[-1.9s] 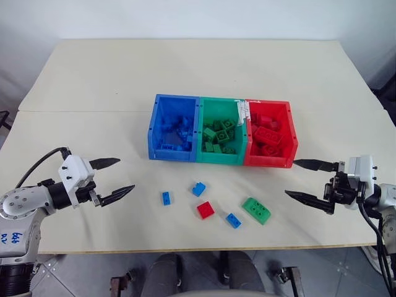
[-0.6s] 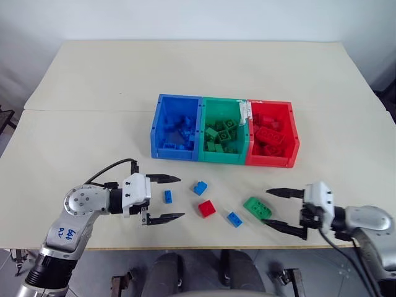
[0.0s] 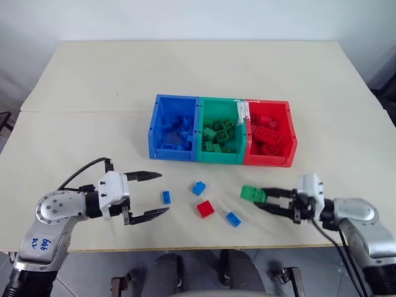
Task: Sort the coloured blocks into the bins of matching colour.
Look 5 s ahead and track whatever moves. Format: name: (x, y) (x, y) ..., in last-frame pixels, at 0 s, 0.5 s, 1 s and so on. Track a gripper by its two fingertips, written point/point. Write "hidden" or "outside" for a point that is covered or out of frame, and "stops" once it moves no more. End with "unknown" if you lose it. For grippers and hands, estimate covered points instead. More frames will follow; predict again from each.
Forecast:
large green block: (253, 194) (231, 113) (226, 131) stops
small blue block: (235, 220) (235, 220) (235, 220) (235, 220) (235, 220) (235, 220) (234, 219) (231, 214) (229, 209) (229, 209) (225, 204)
left gripper: (162, 175)/(170, 208) (152, 173)/(163, 203) (152, 165)/(165, 194) (157, 166)/(167, 196) (163, 167)/(170, 198) (147, 183)/(159, 213) (150, 192)/(161, 224) (161, 188)/(170, 222) (176, 178)/(183, 212) (176, 179)/(181, 212) (172, 184)/(178, 218)
right gripper: (258, 189)/(253, 203) (241, 111)/(230, 124) (249, 113)/(236, 137) (266, 140)/(257, 166) (283, 166)/(277, 196) (244, 184)/(247, 215) (224, 205)/(233, 235) (231, 207)/(234, 221) (243, 178)/(242, 187) (239, 179)/(242, 202) (229, 193)/(231, 205)

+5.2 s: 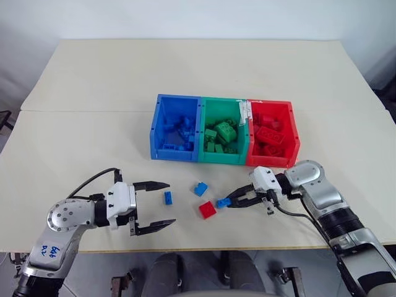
small blue block: (224, 203) (247, 179) (213, 153) (174, 137) (160, 131) (160, 131) (164, 131) (167, 130) (169, 129) (172, 129) hidden
red square block: (207, 210) (207, 210) (207, 210) (207, 210) (207, 210) (207, 210) (207, 210) (209, 199) (214, 178) (219, 157) (237, 145)
small blue block: (199, 189) (199, 189) (199, 189) (199, 189) (199, 189) (199, 189) (199, 189) (200, 187) (202, 184) (204, 181) (204, 181)
left gripper: (170, 186)/(176, 220) (166, 169)/(175, 199) (145, 162)/(162, 187) (129, 160)/(150, 182) (138, 164)/(155, 190) (124, 176)/(135, 204) (179, 192)/(183, 225) (207, 188)/(210, 218) (213, 169)/(217, 192) (219, 150)/(224, 166) (221, 135)/(227, 155)
right gripper: (225, 198)/(227, 206) (252, 175)/(250, 184) (217, 142)/(213, 153) (188, 118)/(183, 135) (245, 142)/(241, 175) (290, 181)/(289, 213) (281, 177)/(282, 213) (283, 171)/(281, 206) (295, 163)/(287, 197) (307, 156)/(294, 188) (312, 152)/(295, 181)

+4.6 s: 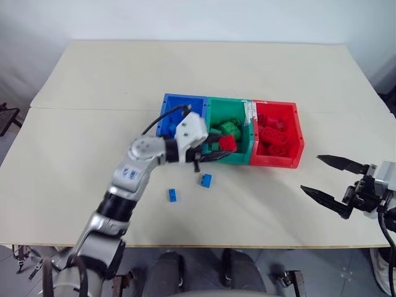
red square block: (227, 144) (241, 145) (255, 146) (267, 147) stops
small blue block: (204, 181) (204, 181) (204, 181) (204, 181) (204, 181) (204, 181) (204, 182) (204, 181) (192, 153) (176, 124) (170, 134)
left gripper: (228, 136)/(234, 152) (219, 135)/(225, 156) (210, 133)/(216, 160) (189, 144)/(195, 174) (144, 170)/(157, 197) (174, 173)/(185, 201) (205, 174)/(211, 199) (209, 172)/(213, 191) (196, 146)/(201, 160) (180, 110)/(192, 128) (165, 108)/(182, 134)
right gripper: (317, 157)/(301, 186) (310, 151)/(293, 179) (303, 145)/(285, 172) (292, 144)/(276, 171) (275, 156)/(268, 188) (274, 168)/(270, 200) (281, 175)/(275, 206) (288, 176)/(279, 207) (289, 164)/(278, 194) (293, 151)/(278, 179) (290, 146)/(276, 174)

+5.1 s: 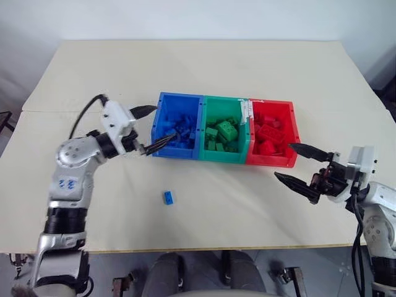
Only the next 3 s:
small blue block: (169, 197) (169, 197) (169, 197) (167, 197) (175, 142) (180, 123) (180, 123)
left gripper: (158, 107)/(176, 134) (130, 158)/(146, 186) (148, 181)/(158, 209) (170, 187)/(174, 206) (179, 134)/(186, 148) (184, 102)/(197, 123) (131, 134)/(148, 157)
right gripper: (288, 145)/(274, 173) (274, 157)/(268, 188) (282, 172)/(279, 205) (296, 178)/(291, 211) (299, 158)/(289, 190) (297, 149)/(284, 179) (290, 150)/(277, 180)

